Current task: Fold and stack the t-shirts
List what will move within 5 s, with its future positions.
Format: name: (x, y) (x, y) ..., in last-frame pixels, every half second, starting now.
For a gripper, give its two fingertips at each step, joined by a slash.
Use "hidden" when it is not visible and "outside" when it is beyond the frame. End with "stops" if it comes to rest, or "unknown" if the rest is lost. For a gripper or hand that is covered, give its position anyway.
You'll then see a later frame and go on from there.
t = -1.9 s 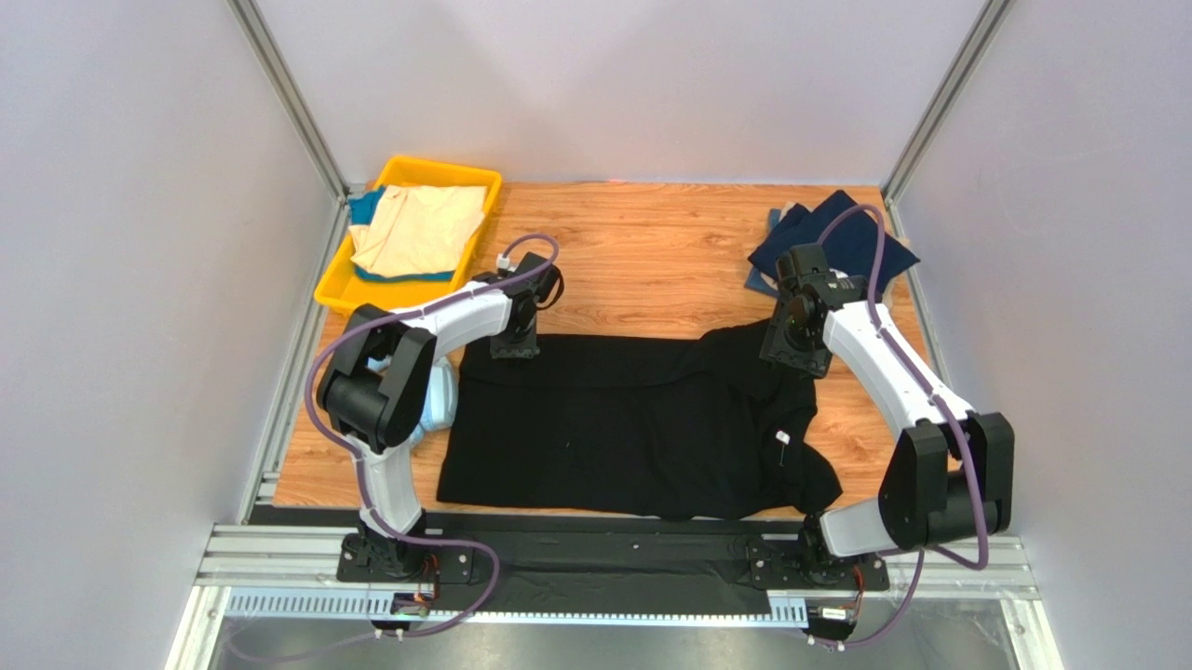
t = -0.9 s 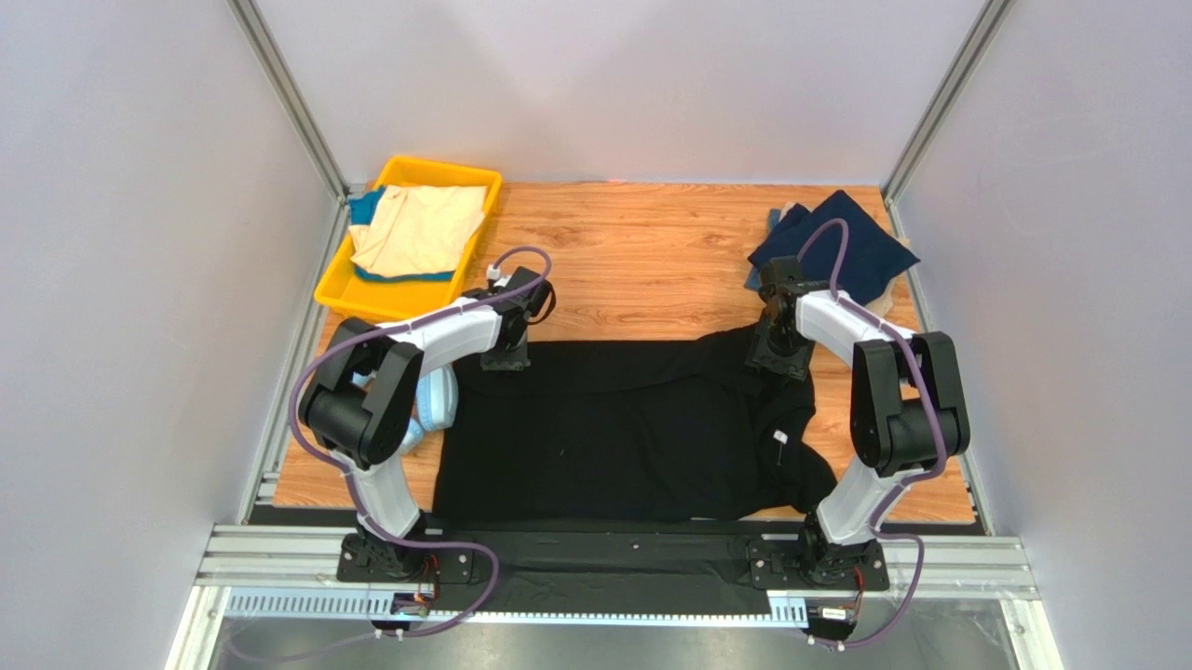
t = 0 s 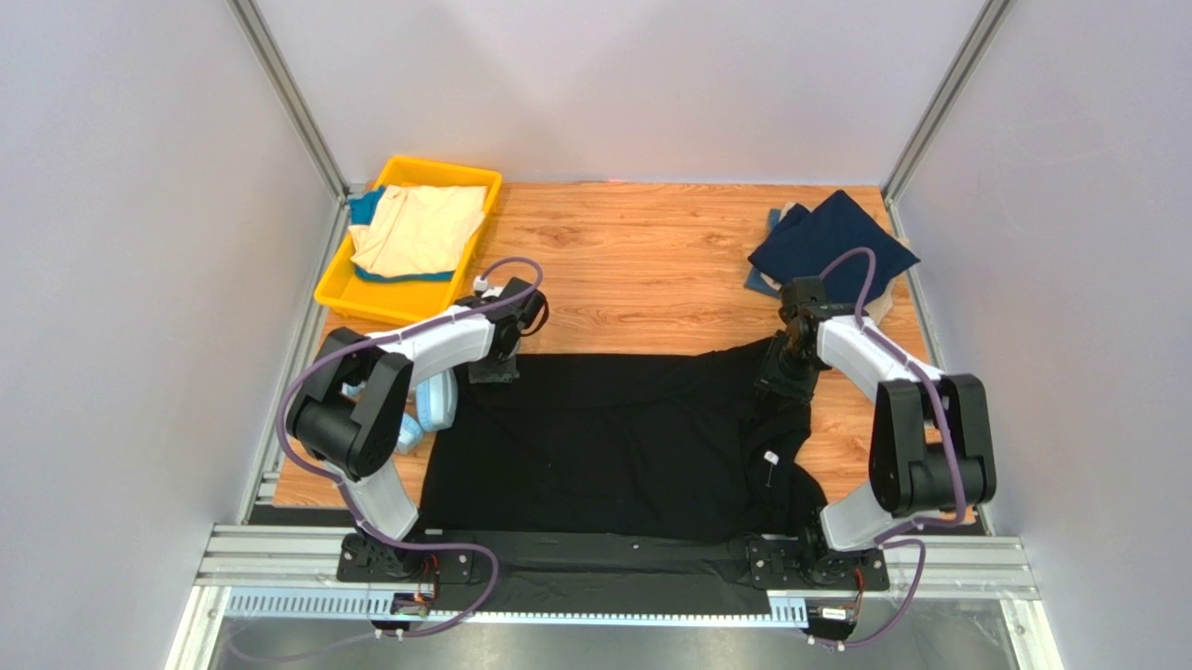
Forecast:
black t-shirt: (624, 445) (624, 445) (624, 445) (624, 442) (626, 439) (626, 439) (626, 439) (629, 431) (637, 411) (645, 399) (648, 396)
robot's left gripper: (481, 381)/(490, 381) (527, 328)/(529, 328) (547, 358)/(547, 358) (533, 355)/(533, 355) (538, 328)/(538, 328) (532, 321)/(533, 321) (514, 373)/(514, 373) (520, 379)/(520, 379) (533, 353)/(533, 353) (526, 339)/(526, 339) (516, 317)/(522, 317)
robot's right gripper: (762, 397)/(781, 405) (776, 330)/(776, 330) (767, 369)/(767, 369) (779, 369)/(779, 369) (784, 363)/(784, 363) (785, 330)/(793, 335) (757, 348)/(757, 348) (741, 364)/(741, 364) (747, 345)/(747, 345) (776, 340)/(776, 340) (778, 301)/(790, 308)

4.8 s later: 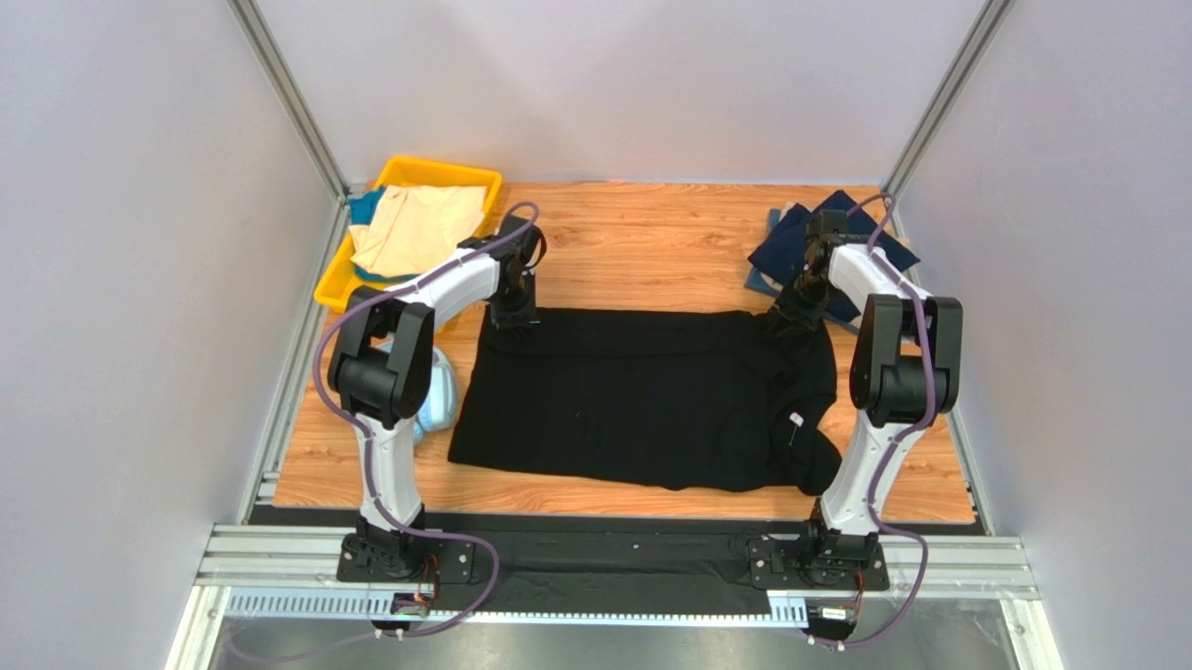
black t-shirt: (648, 396) (648, 396) (648, 396) (649, 395) (649, 387) (643, 368) (639, 356) stops
robot's left gripper: (520, 334)/(526, 334) (509, 350)/(515, 350) (525, 407)/(531, 407) (539, 422)/(540, 422) (552, 413)/(552, 413) (525, 383)/(525, 383) (521, 387)/(528, 386) (514, 387)/(522, 386) (510, 402)/(517, 401) stops
robot's right gripper: (771, 327)/(781, 333) (788, 305)/(805, 316) (761, 398)/(784, 413) (728, 430)/(750, 443) (721, 418)/(724, 419) (696, 371)/(708, 378) (723, 339)/(753, 350) (716, 429)/(743, 448) (716, 416)/(742, 438) (725, 430)/(748, 457) (728, 426)/(745, 456)

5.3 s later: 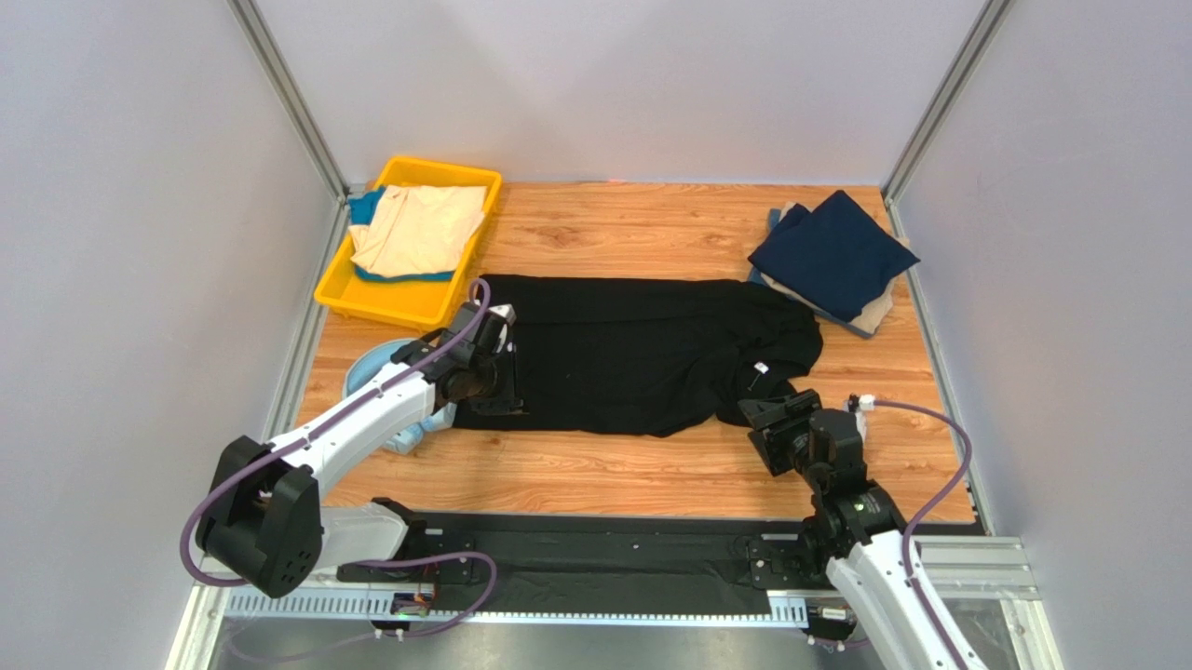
robot's left gripper: (521, 409)/(526, 409) (524, 409)/(529, 409) (524, 410)/(530, 410) (523, 410)/(528, 409) (525, 415)/(530, 414) (524, 421)/(529, 421) (523, 427)/(528, 427) (530, 431)/(534, 431) (530, 431)/(534, 431) (531, 433)/(535, 433) (508, 421)/(519, 420)
robot's right gripper: (740, 404)/(751, 433) (738, 412)/(750, 445) (731, 407)/(743, 433) (729, 416)/(729, 416) (757, 372)/(757, 372) (699, 310)/(699, 310) (692, 287)/(728, 295) (763, 363)/(805, 379) (753, 378)/(792, 393) (767, 389)/(767, 389) (787, 369)/(787, 369)

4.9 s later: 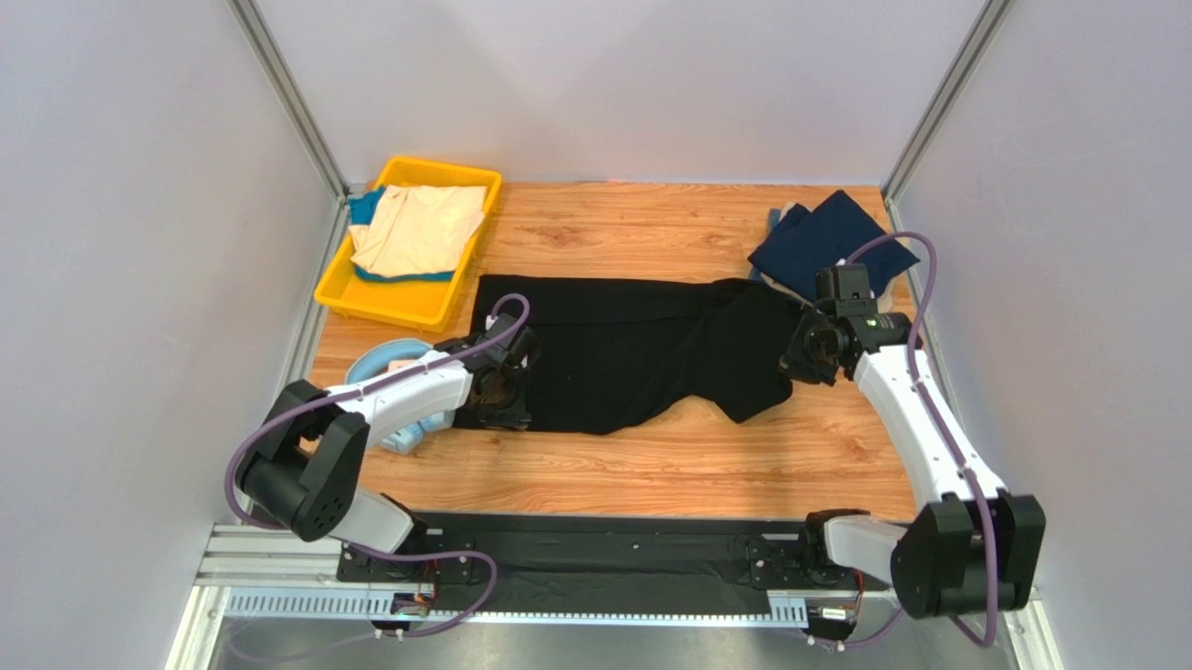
black t-shirt: (624, 352) (628, 354) (629, 355) (631, 356) (633, 356) (639, 356) (651, 366) (656, 371) (660, 375) (677, 373) (689, 370)
robot's left gripper: (514, 426)/(523, 426) (483, 406)/(501, 405) (460, 423)/(485, 421) (482, 420)/(482, 420) (478, 419)/(478, 419) (476, 415)/(476, 415) (472, 418)/(472, 418) (469, 414)/(469, 414) (459, 400)/(459, 400) (468, 363)/(468, 363) (474, 355)/(474, 355)
robot's right gripper: (785, 372)/(785, 372) (784, 381)/(784, 381) (782, 382)/(782, 382) (781, 379)/(782, 379) (793, 363)/(793, 363) (806, 366)/(806, 366) (812, 412)/(812, 412) (821, 423)/(821, 423) (844, 420)/(844, 420) (843, 406)/(843, 406) (840, 348)/(840, 348)

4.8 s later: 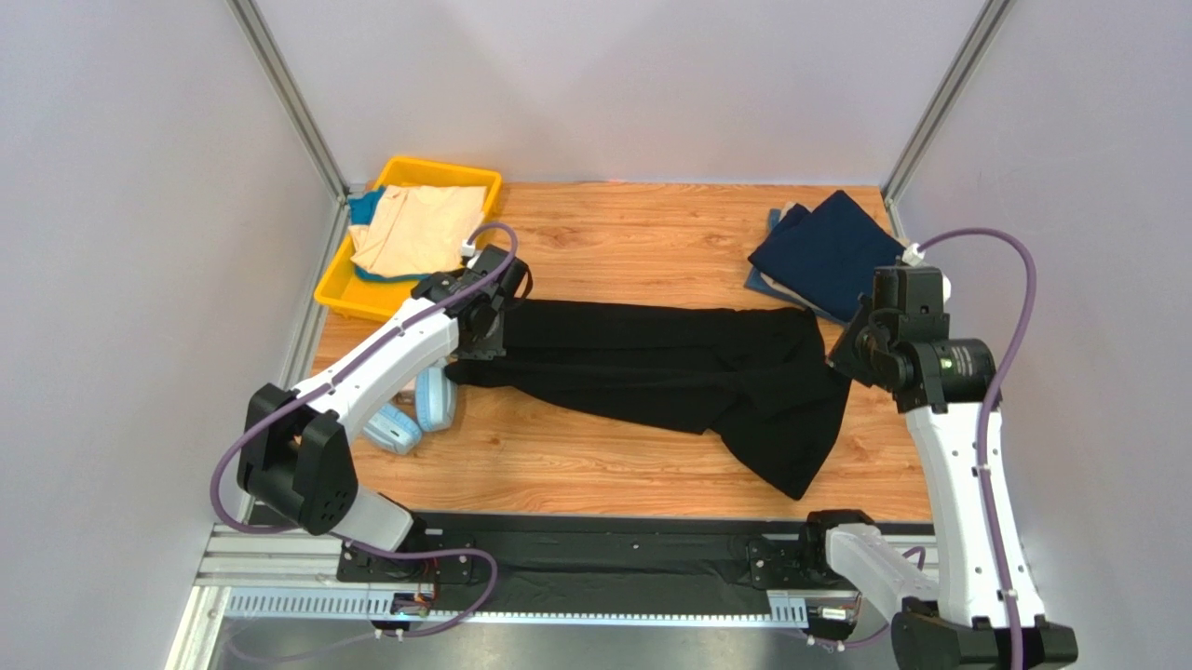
black t-shirt: (685, 374) (698, 359) (688, 362) (654, 382) (640, 396) (640, 398) (641, 398) (644, 396) (652, 390) (662, 383) (663, 381)
robot's left gripper: (475, 354)/(475, 354) (469, 346)/(469, 346) (466, 357)/(466, 357) (477, 401)/(483, 401) (476, 419)/(493, 420) (497, 463)/(512, 465) (492, 478)/(507, 478) (502, 484)/(502, 484) (518, 451)/(518, 451) (535, 387)/(535, 387) (568, 346)/(583, 350)
robot's right gripper: (838, 358)/(839, 358) (859, 295)/(859, 295) (842, 288)/(842, 289) (832, 368)/(832, 368) (824, 385)/(824, 385) (824, 374)/(824, 374) (818, 345)/(818, 345) (820, 332)/(820, 332) (819, 332)/(819, 332) stops

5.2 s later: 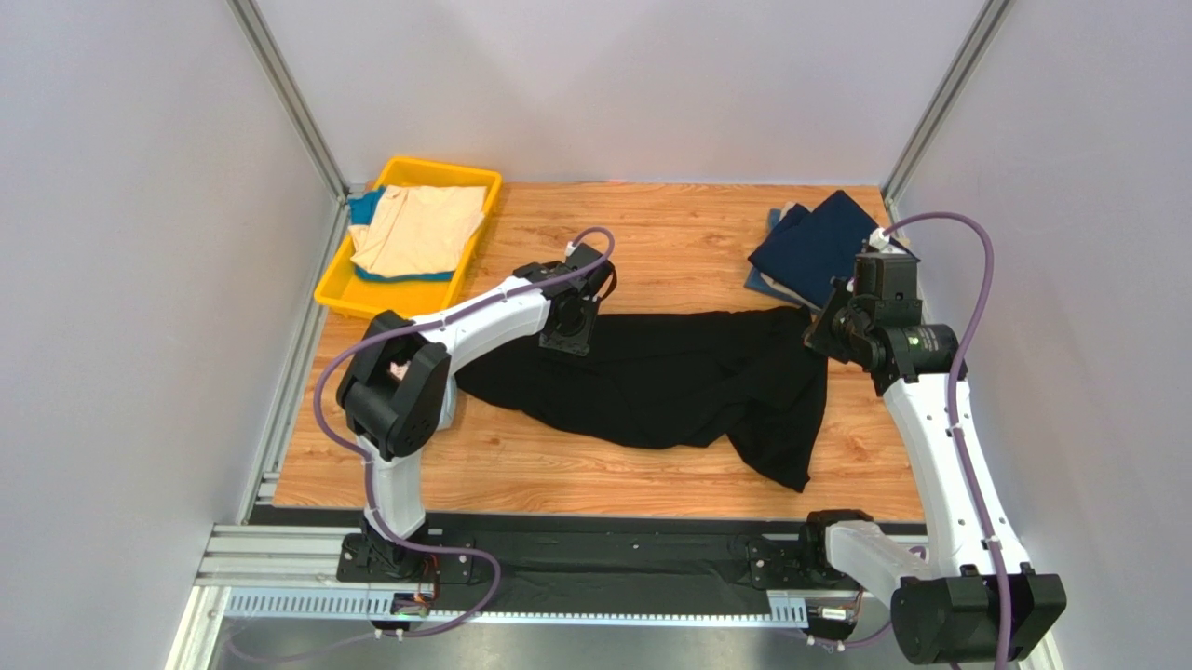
black t-shirt: (663, 381) (663, 381) (663, 381) (663, 381) (663, 381) (662, 381) (646, 390) (652, 394) (668, 389) (657, 392) (652, 406)
robot's left gripper: (562, 350)/(576, 353) (535, 350)/(554, 354) (540, 342)/(559, 346) (546, 348)/(552, 349) (538, 353)/(538, 353) (482, 383)/(482, 383) (436, 426)/(436, 426) (412, 420)/(412, 420) (414, 417)/(414, 417) (433, 445)/(433, 445) (440, 451)/(440, 451)
robot's right gripper: (811, 336)/(811, 336) (808, 339)/(808, 339) (808, 339)/(808, 339) (807, 339)/(807, 340) (808, 339)/(808, 340) (815, 355)/(815, 355) (818, 401)/(818, 401) (844, 415)/(845, 415) (862, 378)/(862, 378) (847, 363)/(847, 363) (832, 376)/(832, 376)

